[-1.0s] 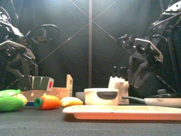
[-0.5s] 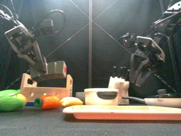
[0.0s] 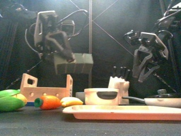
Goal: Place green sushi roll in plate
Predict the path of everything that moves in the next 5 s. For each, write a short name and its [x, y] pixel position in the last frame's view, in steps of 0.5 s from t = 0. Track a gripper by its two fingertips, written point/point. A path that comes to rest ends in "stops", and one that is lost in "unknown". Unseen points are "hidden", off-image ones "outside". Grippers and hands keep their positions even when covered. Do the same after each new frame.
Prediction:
green toy sushi roll: [74, 64] [101, 49] [107, 59] [110, 63] [106, 68] [107, 63] [108, 60] [103, 64] [98, 64] [103, 73] [111, 76]
robot's left gripper: [73, 67]/[76, 53] [94, 59]/[104, 40] [102, 64]/[113, 47] [104, 71]/[115, 54] [100, 75]/[111, 60] [101, 69]/[111, 54] [103, 65]/[113, 51] [96, 66]/[108, 54] [89, 63]/[106, 59] [94, 71]/[116, 70] [92, 74]/[118, 72]
robot's right gripper: [133, 71]/[140, 78] [143, 63]/[150, 72] [148, 58]/[153, 69] [149, 56]/[155, 68] [147, 51]/[153, 64] [147, 51]/[153, 64] [147, 51]/[154, 64] [146, 50]/[153, 63] [146, 50]/[153, 64] [148, 46]/[155, 61] [151, 46]/[158, 61]

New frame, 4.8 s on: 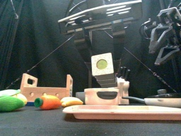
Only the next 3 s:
green toy sushi roll: [105, 71] [120, 84] [121, 91] [121, 98] [121, 102] stops
robot's left gripper: [93, 70]/[118, 67] [103, 81]/[131, 77] [107, 90]/[133, 86] [105, 92]/[135, 89] [102, 70]/[128, 64] [106, 53]/[127, 40] [96, 57]/[103, 46]
robot's right gripper: [150, 48]/[157, 62] [152, 45]/[158, 61] [153, 46]/[159, 62] [153, 46]/[159, 62] [153, 47]/[159, 63] [152, 44]/[158, 61] [141, 43]/[146, 58]

